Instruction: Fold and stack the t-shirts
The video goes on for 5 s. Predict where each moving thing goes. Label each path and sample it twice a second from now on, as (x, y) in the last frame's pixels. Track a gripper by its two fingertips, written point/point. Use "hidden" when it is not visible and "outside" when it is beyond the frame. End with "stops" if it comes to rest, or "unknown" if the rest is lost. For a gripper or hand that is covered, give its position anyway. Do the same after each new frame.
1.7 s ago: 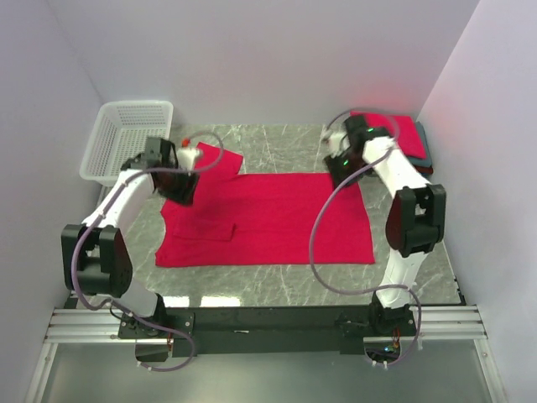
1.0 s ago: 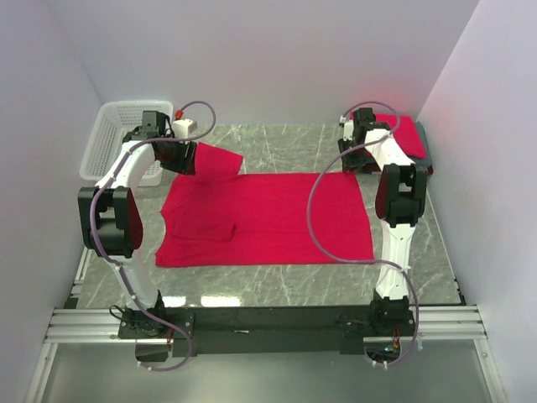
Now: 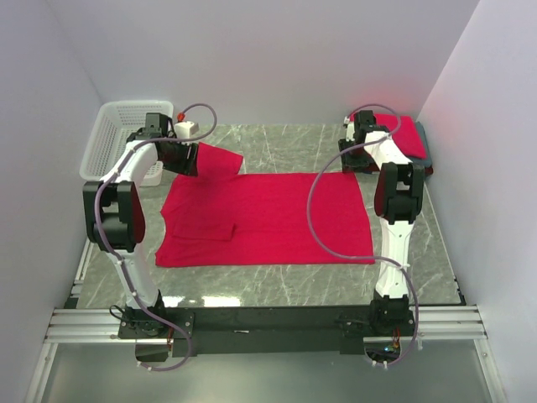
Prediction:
robot's left gripper: (185, 171)/(197, 175) (184, 165)/(195, 168) (183, 164)/(192, 166) (186, 161)/(192, 162) (190, 162)/(190, 162) (185, 150)/(185, 150) (179, 157)/(179, 157) stops
robot's right gripper: (344, 172)/(354, 171) (347, 172)/(347, 172) (346, 173)/(346, 173) (346, 173)/(346, 173) (344, 174)/(344, 174) (346, 177)/(346, 177) (355, 171)/(355, 171) (346, 173)/(353, 173) (344, 173)/(354, 174) (348, 170)/(348, 170) (349, 173)/(349, 173)

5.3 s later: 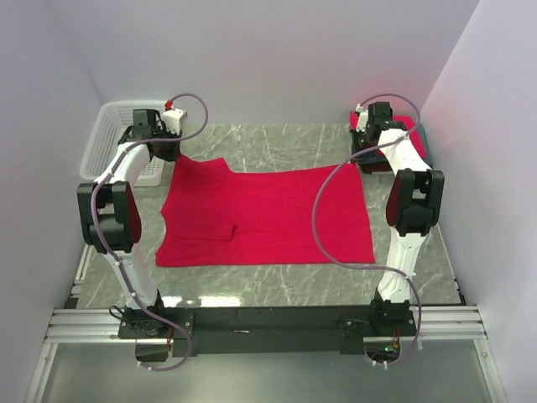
red t-shirt: (263, 215) (265, 218) (265, 224) (264, 229) stops
robot's left gripper: (180, 155)/(180, 155) (172, 162)/(172, 162) (169, 179)/(169, 179) (169, 205)/(169, 205) (169, 214)/(169, 214) (165, 200)/(165, 200) (165, 216)/(165, 216) (164, 212)/(164, 212) (165, 222)/(165, 222) (161, 211)/(169, 217) (201, 199)/(207, 203)
robot's right gripper: (352, 161)/(352, 161) (358, 170)/(358, 170) (360, 183)/(360, 183) (360, 200)/(360, 200) (359, 206)/(359, 206) (361, 202)/(361, 202) (362, 215)/(362, 215) (363, 213)/(363, 213) (363, 219)/(363, 219) (359, 213)/(368, 211) (344, 212)/(348, 211)

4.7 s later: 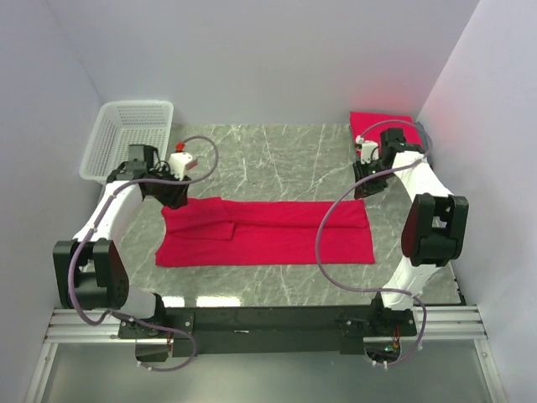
robot's left gripper: (180, 196)/(187, 202) (203, 202)/(209, 206) (194, 220)/(201, 225) (156, 198)/(167, 202) (160, 205)/(169, 207) (162, 205)/(170, 206) (163, 206)/(171, 207) (164, 209)/(172, 209) (165, 209)/(173, 209) (168, 204)/(171, 204) (170, 203)/(170, 203)
robot's right gripper: (355, 198)/(360, 197) (343, 223)/(349, 222) (350, 228)/(356, 226) (302, 188)/(308, 185) (224, 191)/(231, 190) (217, 193)/(223, 193) (212, 200)/(218, 200) stops

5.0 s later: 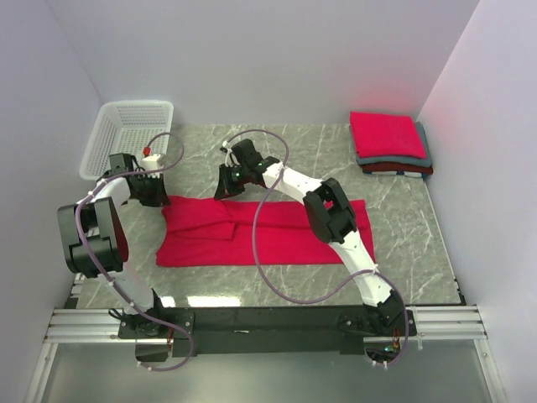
robot's left gripper: (170, 203)/(170, 203) (169, 199)/(169, 199) (164, 204)/(164, 204) (164, 202)/(164, 202) (159, 197)/(159, 197) (157, 201)/(157, 201) (162, 223)/(162, 223) (168, 245)/(168, 245) (173, 214)/(173, 214) (165, 204)/(174, 208) (166, 219)/(176, 224)
robot's right gripper: (215, 199)/(215, 199) (213, 195)/(213, 195) (214, 199)/(214, 199) (213, 193)/(213, 193) (210, 207)/(210, 207) (210, 212)/(210, 212) (214, 237)/(214, 237) (218, 246)/(218, 246) (222, 229)/(222, 229) (251, 213)/(259, 212) (345, 214)/(355, 212)

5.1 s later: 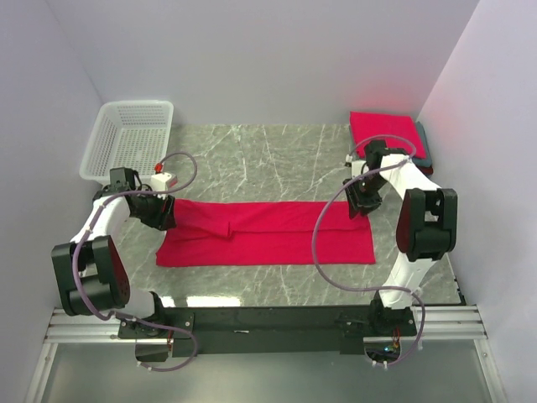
robot's left gripper: (166, 220)/(176, 225) (165, 221)/(175, 225) (165, 222)/(175, 226) (164, 223)/(172, 227) (175, 225)/(181, 228) (184, 229)/(186, 230) (204, 163)/(209, 164) (211, 171)/(214, 172) (220, 182)/(222, 183) (235, 168)/(244, 170) (232, 175)/(239, 176)
robot's right gripper: (351, 218)/(360, 216) (360, 228)/(369, 228) (361, 230)/(363, 230) (365, 231)/(365, 231) (359, 226)/(373, 225) (341, 232)/(343, 231) (314, 257)/(316, 255) (308, 247)/(309, 246) (297, 273)/(297, 273) (274, 238)/(278, 235) (264, 184)/(268, 184)

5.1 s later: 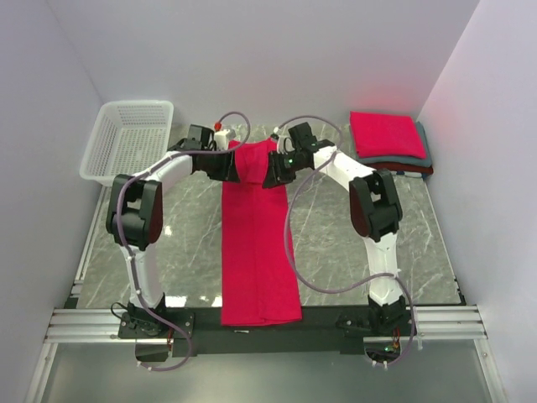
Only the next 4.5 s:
red t-shirt: (258, 235) (258, 226) (258, 220) (257, 217) (257, 213) stops
robot's left gripper: (233, 180)/(240, 181) (236, 181)/(242, 181) (239, 169)/(246, 169) (236, 181)/(241, 181) (239, 195)/(244, 194) (231, 188)/(241, 188) (198, 152)/(219, 170) (206, 243)/(208, 273) (218, 276)/(213, 293) (227, 284)/(221, 297)
robot's right gripper: (263, 187)/(267, 187) (263, 180)/(267, 182) (273, 159)/(277, 161) (266, 180)/(266, 180) (263, 191)/(263, 191) (268, 175)/(278, 177) (290, 155)/(310, 132) (291, 271)/(290, 247) (281, 303)/(276, 284) (285, 299)/(283, 289)

